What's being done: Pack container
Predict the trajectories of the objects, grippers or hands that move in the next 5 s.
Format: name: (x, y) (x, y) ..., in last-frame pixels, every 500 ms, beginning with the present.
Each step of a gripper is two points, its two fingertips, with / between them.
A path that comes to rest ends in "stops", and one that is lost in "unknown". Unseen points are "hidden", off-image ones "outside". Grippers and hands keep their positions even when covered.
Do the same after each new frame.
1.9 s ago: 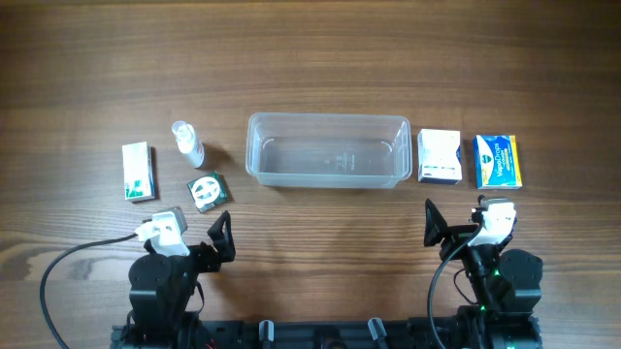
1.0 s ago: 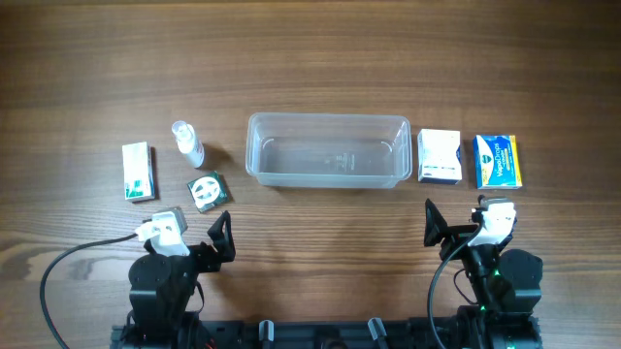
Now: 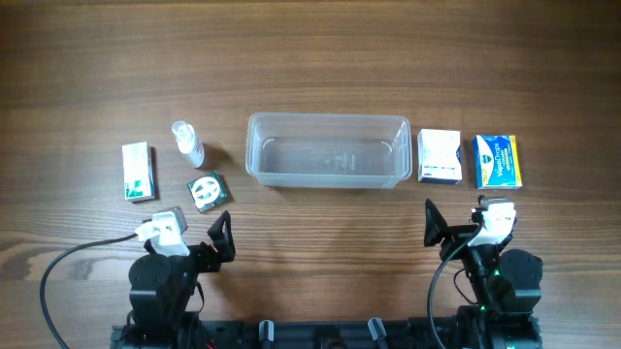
white box with navy markings: (440, 156) (440, 156) (440, 156) (440, 156) (440, 156) (444, 147) (404, 134) (376, 146) (377, 157) stops
robot's right gripper: (429, 203)/(477, 198) (438, 190)/(474, 197) (422, 164)/(454, 157) (442, 117)/(492, 130) (422, 151)/(466, 158) (427, 162)/(453, 167) (389, 124)/(420, 126) (364, 151)/(393, 154) (367, 155)/(400, 157) (377, 148)/(377, 148) (378, 142)/(389, 143)

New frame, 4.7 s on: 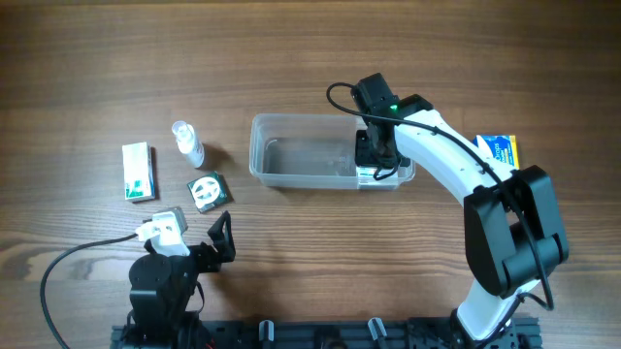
blue and yellow VapoDrops box: (497, 162) (497, 162) (497, 162) (497, 162) (496, 161) (441, 156) (386, 152) (343, 149) (344, 155) (343, 158) (341, 159)
robot's right gripper: (376, 161)/(376, 161) (434, 107)/(461, 113) (498, 142)/(542, 153) (473, 153)/(518, 160) (476, 155)/(508, 162) (449, 143)/(480, 152) (331, 136)/(364, 140) (327, 146)/(358, 151) (327, 153)/(359, 157) (326, 155)/(363, 154) (341, 153)/(351, 152)

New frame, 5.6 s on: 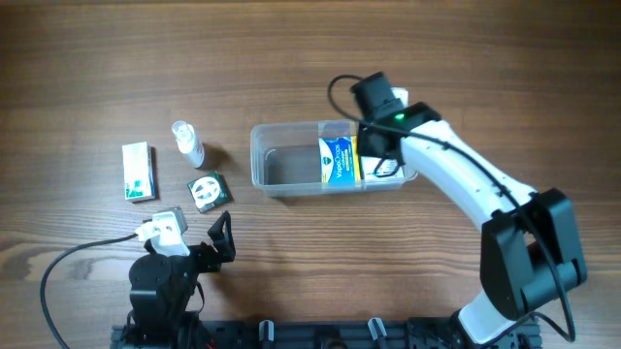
slim white and green box: (139, 172) (139, 172) (139, 172) (139, 172) (139, 172) (139, 172) (139, 172) (139, 172) (138, 172) (136, 167) (162, 150)
robot's left gripper: (182, 221)/(226, 215) (182, 221)/(226, 215) (182, 221)/(226, 215) (182, 220)/(226, 214) (133, 190)/(186, 173) (79, 171)/(130, 142) (114, 184)/(157, 166) (120, 178)/(157, 165) (127, 179)/(153, 170) (124, 170)/(138, 164) (171, 132)/(190, 130)
robot's right gripper: (380, 143)/(381, 143) (372, 152)/(372, 152) (393, 89)/(414, 90) (491, 182)/(559, 171) (485, 207)/(552, 197) stops

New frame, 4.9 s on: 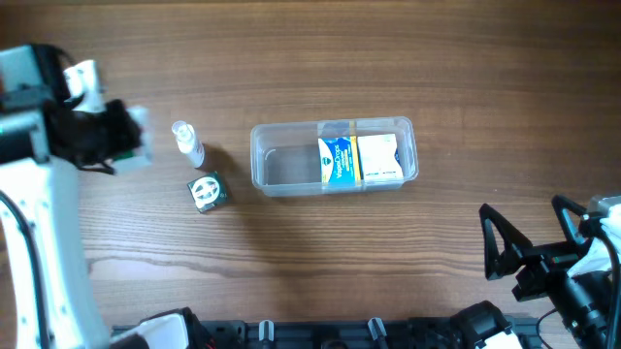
clear plastic container: (334, 156) (334, 156) (334, 156) (334, 156) (334, 156) (335, 155) (333, 152) (327, 147) (325, 143) (324, 140) (322, 133)
white box with navy markings: (380, 159) (380, 159) (380, 159) (380, 159) (380, 159) (381, 158) (378, 152) (372, 141) (370, 138) stops
blue and yellow VapoDrops box: (341, 161) (341, 161) (341, 161) (341, 161) (341, 161) (341, 160) (338, 157) (333, 151) (331, 148) (330, 146) (328, 139)
slim white and green box: (131, 140) (188, 172) (222, 201) (246, 221) stops
robot's left gripper: (125, 136)/(146, 129) (255, 136)/(275, 143) (230, 186)/(259, 193) (240, 214)/(267, 221) (229, 211)/(264, 221) (235, 208)/(264, 218) (238, 213)/(262, 222) (233, 211)/(274, 226) (258, 189)/(270, 193) (278, 191)/(283, 192) (268, 164)/(283, 169)

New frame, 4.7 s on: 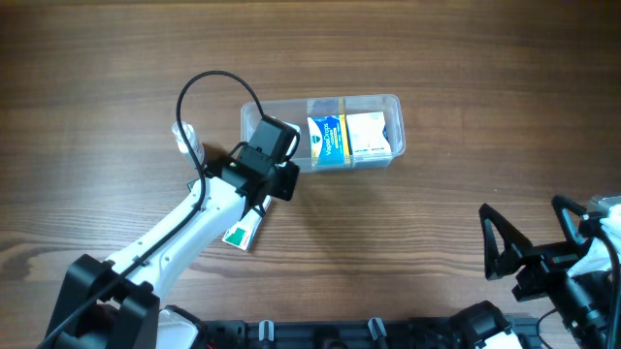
slim white and green box: (247, 222) (247, 222) (247, 222) (247, 222) (249, 223) (263, 167) (278, 137) stops
robot's left gripper: (278, 171)/(285, 173) (248, 184)/(270, 190) (232, 210)/(269, 219) (236, 218)/(266, 225) (247, 226)/(254, 228) (265, 130)/(267, 131) (292, 124)/(295, 130) (271, 92)/(293, 129) (288, 106)/(291, 109) (300, 127)/(300, 127) (287, 125)/(302, 131)

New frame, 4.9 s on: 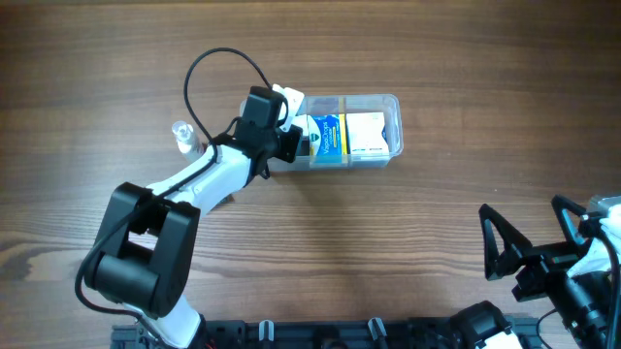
clear plastic container: (321, 133) (319, 133) (316, 136) (317, 150) (317, 165) (323, 174) (334, 188) (335, 189) (332, 182) stops
white box with navy markings: (368, 135) (366, 135) (364, 136) (362, 142) (361, 149) (368, 160) (381, 185) stops
blue and yellow VapoDrops box: (328, 139) (326, 139) (324, 142) (326, 156) (328, 171) (332, 180) (340, 192) (341, 193) (338, 185) stops
slim white and green box: (281, 134) (278, 134) (276, 138) (281, 159) (285, 181) (287, 189) (288, 191) (289, 191) (288, 179) stops
robot's left gripper: (292, 131)/(294, 131) (305, 94)/(320, 102) (330, 129)/(337, 134) (332, 161)/(336, 164) (345, 137)/(364, 148) (375, 163)/(387, 174) (366, 179)/(380, 192) (300, 176)/(300, 176) (275, 163)/(275, 163) (241, 147)/(283, 149) (184, 195)/(220, 179)

